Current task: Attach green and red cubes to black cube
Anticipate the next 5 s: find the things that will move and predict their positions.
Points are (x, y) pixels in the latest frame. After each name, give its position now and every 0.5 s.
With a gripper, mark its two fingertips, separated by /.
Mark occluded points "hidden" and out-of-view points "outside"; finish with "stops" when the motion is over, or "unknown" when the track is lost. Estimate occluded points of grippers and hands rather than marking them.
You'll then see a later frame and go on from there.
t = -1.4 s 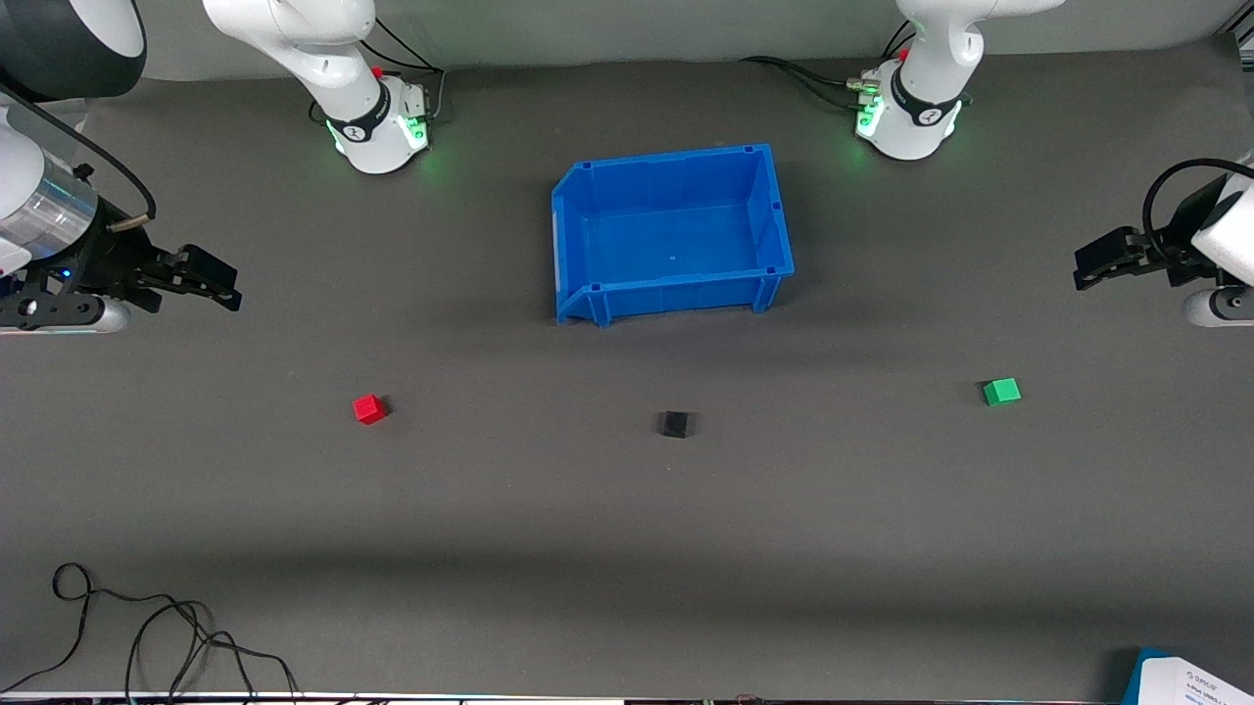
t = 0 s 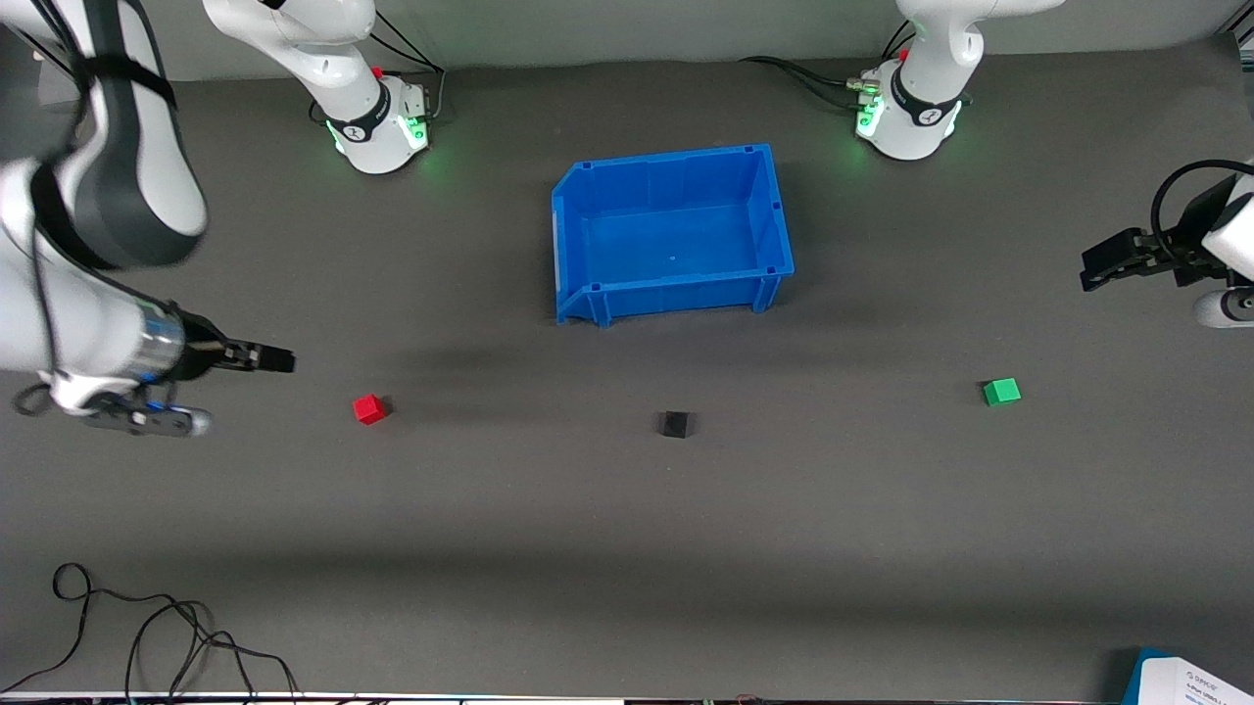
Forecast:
red cube: (368, 409) (368, 409) (368, 409) (368, 409) (368, 409) (368, 409) (370, 407) (395, 411) (485, 422) (577, 427) (605, 435)
robot's left gripper: (1087, 283)/(1173, 279) (1114, 286)/(1199, 277) (1124, 306)/(1189, 263) (1171, 325)/(1195, 257) (1221, 386)/(1191, 314) (1173, 424)/(1134, 363) (1101, 421)/(1070, 367) (1063, 418)/(1040, 365) (1043, 414)/(1024, 364) (1026, 417)/(1010, 368) (1019, 414)/(1007, 375)
robot's right gripper: (231, 358)/(291, 365) (296, 409)/(343, 414) (337, 406)/(380, 412) (341, 413)/(386, 416) (347, 412)/(391, 414) (356, 417)/(386, 419) (363, 420)/(383, 422) (379, 420)/(397, 428) (471, 426)/(484, 444) (567, 427)/(575, 447) (604, 432)/(607, 453)

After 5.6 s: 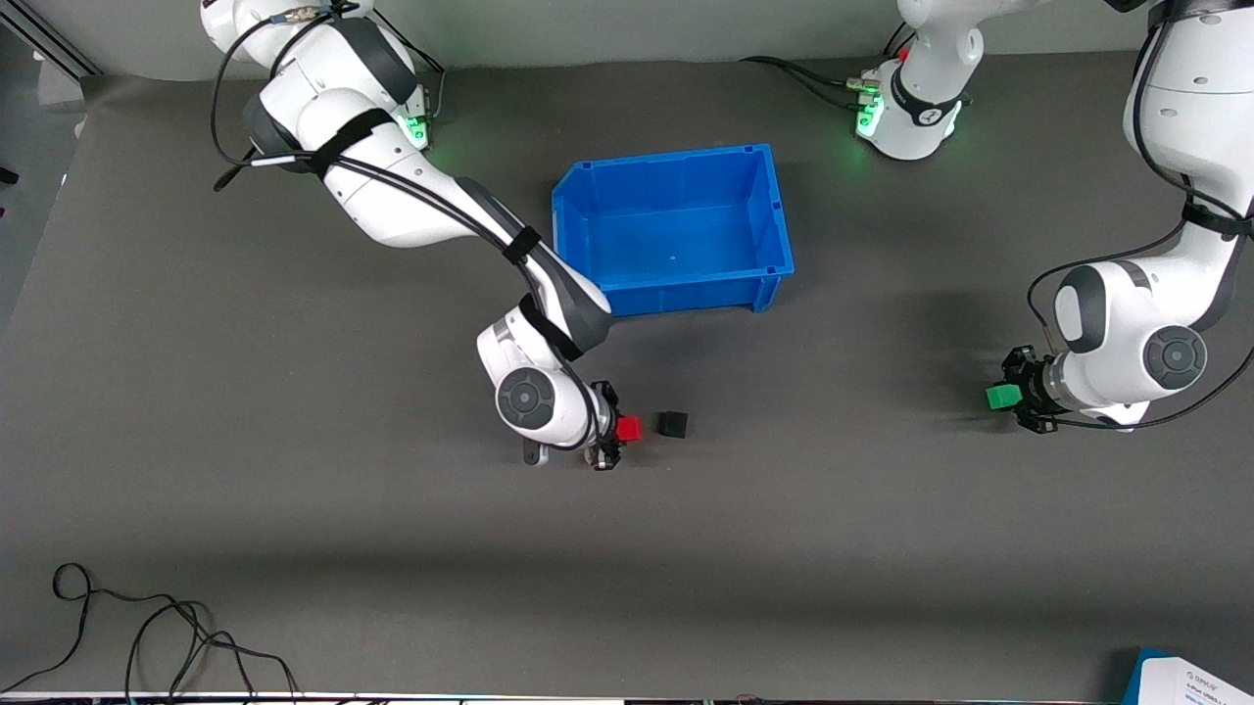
red cube: (629, 427) (636, 425) (644, 420) (648, 424) (651, 426) (657, 424) stops
green cube: (1003, 396) (1005, 396) (1005, 408) (941, 418) (861, 423) (784, 423) (733, 425) (715, 426) stops
robot's left gripper: (1007, 406)/(1001, 387) (1008, 407)/(1002, 387) (1014, 418)/(1008, 397) (953, 432)/(948, 411) (867, 435)/(863, 413) (784, 434)/(783, 412) (732, 444)/(732, 423) (720, 443)/(721, 423) (708, 434)/(710, 414) (710, 447)/(714, 410) (749, 484)/(750, 429)
robot's right gripper: (618, 422)/(619, 444) (625, 419)/(625, 441) (637, 409)/(636, 430) (638, 417)/(636, 438) (642, 421)/(641, 442) (651, 415)/(650, 436) (652, 417)/(651, 438) (652, 418)/(651, 439) (653, 415)/(651, 443) (652, 405)/(648, 456) (626, 386)/(636, 439)

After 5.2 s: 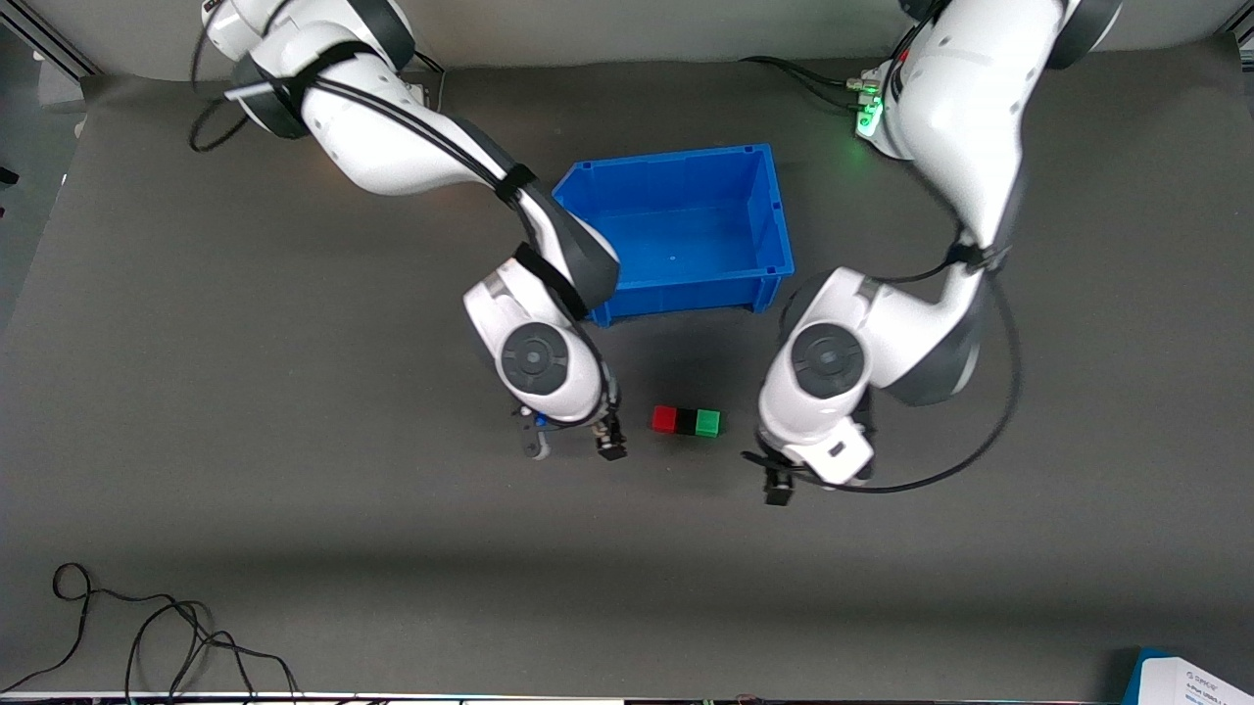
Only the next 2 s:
robot's left gripper: (774, 488)/(775, 429) (900, 463)/(905, 393) (1059, 394)/(1088, 325) (1154, 331)/(1215, 279) (1186, 297)/outside
robot's right gripper: (601, 386)/(616, 440) (454, 372)/(494, 422) (343, 352)/(397, 390) (225, 323)/(291, 338) (140, 281)/(214, 288)

